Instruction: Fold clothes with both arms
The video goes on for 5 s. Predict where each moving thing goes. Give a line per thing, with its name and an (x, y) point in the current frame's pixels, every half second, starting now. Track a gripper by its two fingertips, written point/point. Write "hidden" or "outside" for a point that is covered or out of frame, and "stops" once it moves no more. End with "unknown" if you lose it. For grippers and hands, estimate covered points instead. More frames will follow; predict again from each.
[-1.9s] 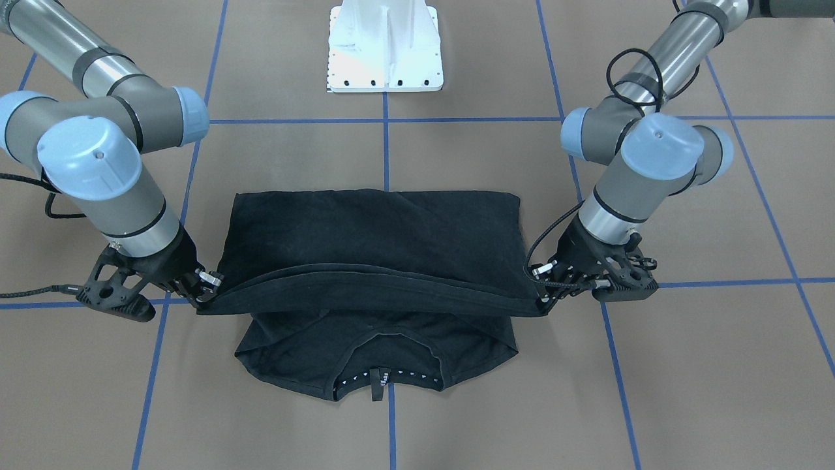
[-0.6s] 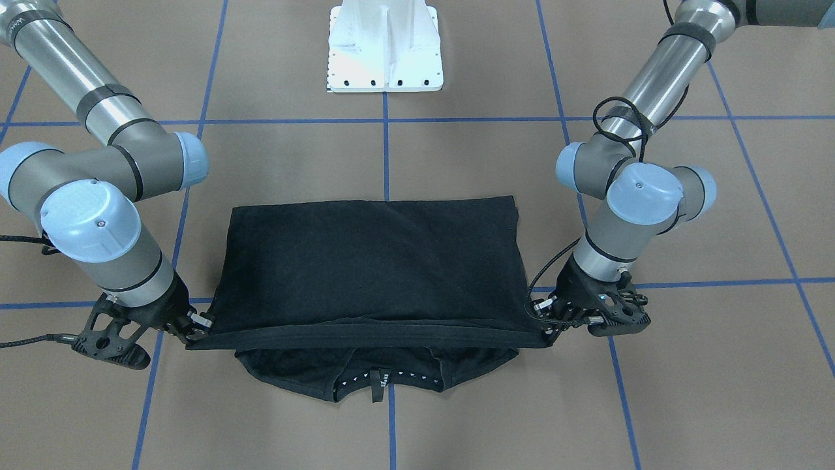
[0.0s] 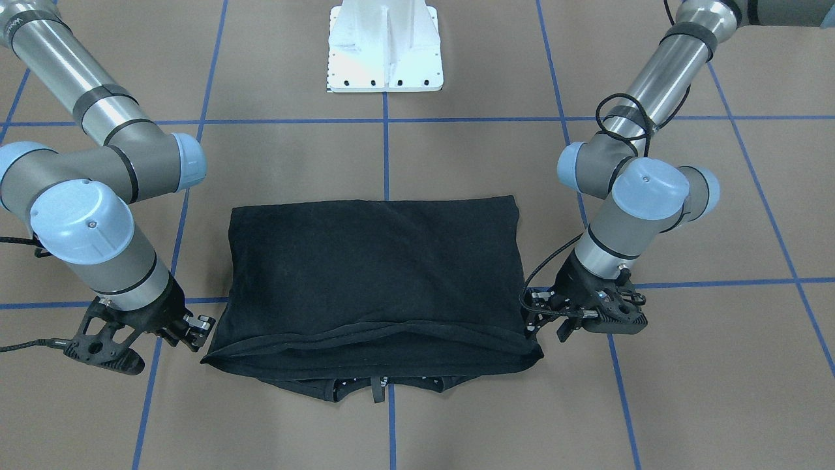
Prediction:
black T-shirt: (376, 292) (376, 292) (376, 292) (376, 292) (376, 292) (376, 292) (376, 292) (376, 293) (382, 295) (415, 316) (448, 338)
robot's left gripper: (557, 337)/(528, 336) (573, 296)/(529, 286) (549, 251)/(509, 238) (522, 208)/(487, 196) (507, 202)/(483, 194) (512, 207)/(490, 200) (518, 208)/(494, 201) (505, 205)/(499, 203) (518, 212)/(517, 212) (584, 273)/(582, 273) (632, 394)/(630, 394)
robot's right gripper: (196, 346)/(179, 341) (199, 341)/(146, 333) (194, 316)/(140, 312) (195, 304)/(141, 301) (194, 304)/(140, 301) (196, 302)/(142, 300) (199, 300)/(145, 298) (199, 300)/(145, 298) (200, 299)/(147, 297) (205, 297)/(152, 295) (207, 296)/(154, 294)

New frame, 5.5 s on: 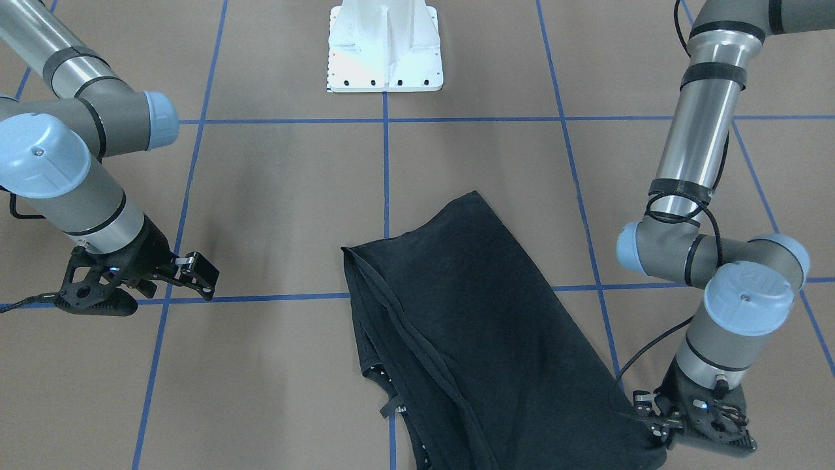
black T-shirt: (483, 360) (483, 360) (483, 360) (483, 360) (483, 360) (483, 360) (483, 360) (482, 360) (479, 359) (463, 302) (463, 251)
robot's left gripper: (663, 441)/(657, 440) (700, 435)/(647, 416) (667, 368)/(616, 353) (577, 262)/(539, 254) (528, 225)/(495, 222) (505, 214)/(474, 215) (486, 202)/(458, 205) (470, 205)/(456, 207) (448, 198)/(447, 198) (426, 147)/(425, 147) (460, 106)/(459, 106)
robot's right gripper: (210, 295)/(156, 294) (216, 294)/(163, 293) (221, 292)/(167, 291) (223, 292)/(170, 291) (231, 291)/(179, 288) stops

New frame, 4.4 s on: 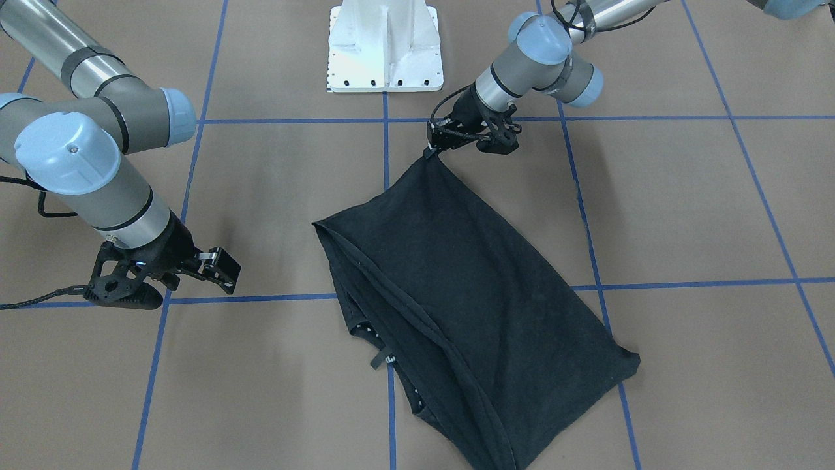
black T-shirt: (463, 311) (462, 256) (478, 249) stops
robot's left gripper: (427, 156)/(426, 155) (452, 109)/(451, 108) (494, 104)/(493, 103) (509, 104)/(491, 93) (531, 117)/(500, 96) (538, 141)/(505, 122) (563, 169)/(529, 151) stops
robot's right gripper: (231, 289)/(179, 286) (230, 289)/(179, 286) (232, 289)/(180, 286) (238, 286)/(186, 285) (298, 262)/(247, 267) (372, 216)/(325, 220) (406, 168)/(366, 172) (401, 158)/(372, 167) (401, 154)/(376, 164) (397, 154)/(381, 161) (391, 158)/(391, 158)

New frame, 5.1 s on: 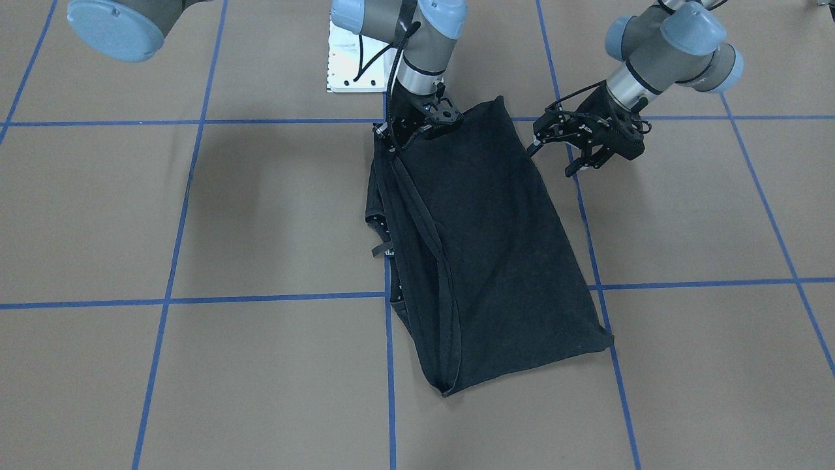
black T-shirt: (480, 249) (468, 239) (461, 232) stops
robot's left gripper: (563, 174)/(529, 156) (561, 175)/(527, 156) (560, 175)/(526, 156) (560, 176)/(525, 157) (557, 176)/(522, 156) (555, 176)/(521, 156) (555, 176)/(521, 156) (554, 176)/(520, 157) (554, 177)/(519, 157) (552, 174)/(517, 154) (540, 164)/(508, 152)
robot's right gripper: (391, 158)/(391, 158) (375, 155)/(375, 155) (361, 141)/(361, 141) (374, 143)/(345, 146) (394, 173)/(352, 176) (406, 198)/(366, 204) (400, 204)/(360, 212) (388, 215)/(348, 223) (363, 219)/(322, 227) (351, 198)/(306, 205) (379, 200)/(333, 198)

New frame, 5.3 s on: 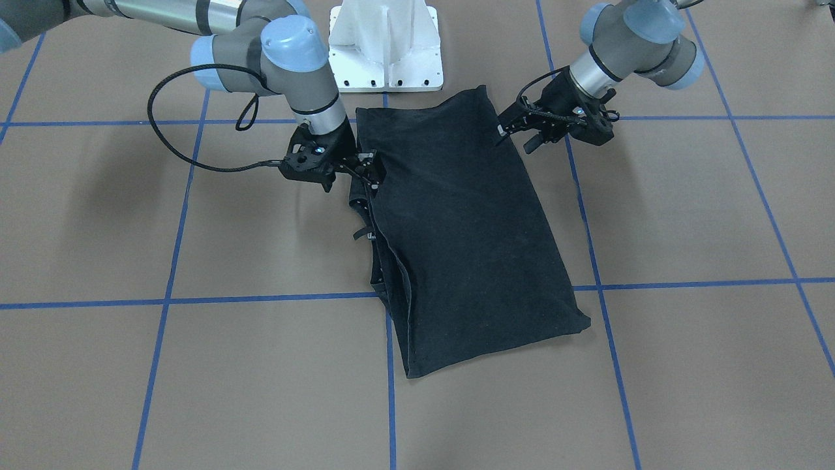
robot's left gripper: (523, 152)/(493, 144) (497, 125)/(472, 125) (491, 103)/(470, 111) (487, 93)/(468, 103) (481, 102)/(471, 108) (476, 104)/(473, 105) stops
robot's right gripper: (373, 195)/(331, 191) (366, 176)/(331, 168) (369, 170)/(335, 162) (369, 169)/(335, 162) (371, 167)/(337, 160) (373, 163)/(339, 156) (378, 155)/(344, 149) (375, 163)/(344, 157) (375, 163)/(352, 159) (371, 163)/(358, 161) (367, 161)/(363, 160)

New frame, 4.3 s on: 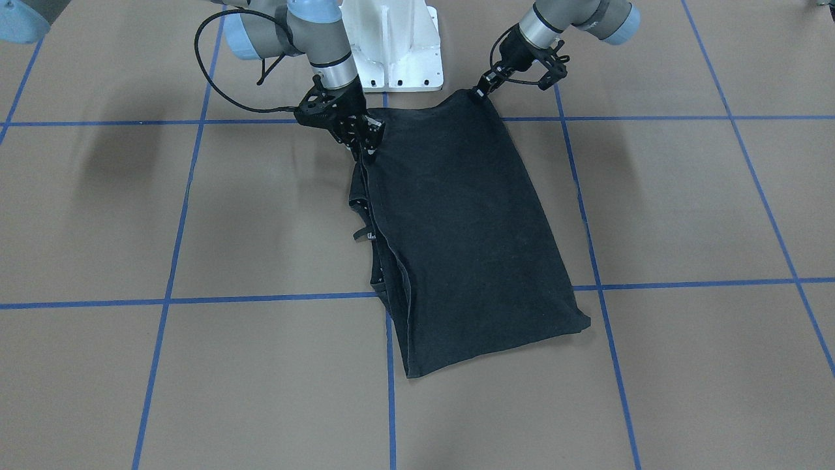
black T-shirt: (461, 232) (461, 232) (459, 230) (430, 200) (422, 202) (415, 206) (408, 210) (408, 219) (408, 229) (409, 237) (411, 243)
robot's left gripper: (473, 103)/(473, 103) (473, 103)/(473, 103) (472, 101)/(472, 101) (463, 76)/(462, 76) (461, 51)/(460, 51) (448, 97)/(447, 97) (456, 125)/(456, 125) (469, 139)/(469, 139) (474, 174)/(473, 174) (484, 198)/(484, 198) (490, 224)/(490, 225)
robot's right gripper: (371, 163)/(359, 161) (370, 163)/(359, 160) (366, 157)/(364, 157) (353, 113)/(351, 113) (340, 80)/(338, 80) (326, 112)/(325, 112) (337, 155)/(335, 154) (328, 173)/(326, 173) (337, 203)/(335, 202) (335, 224)/(334, 224) (340, 250)/(338, 249)

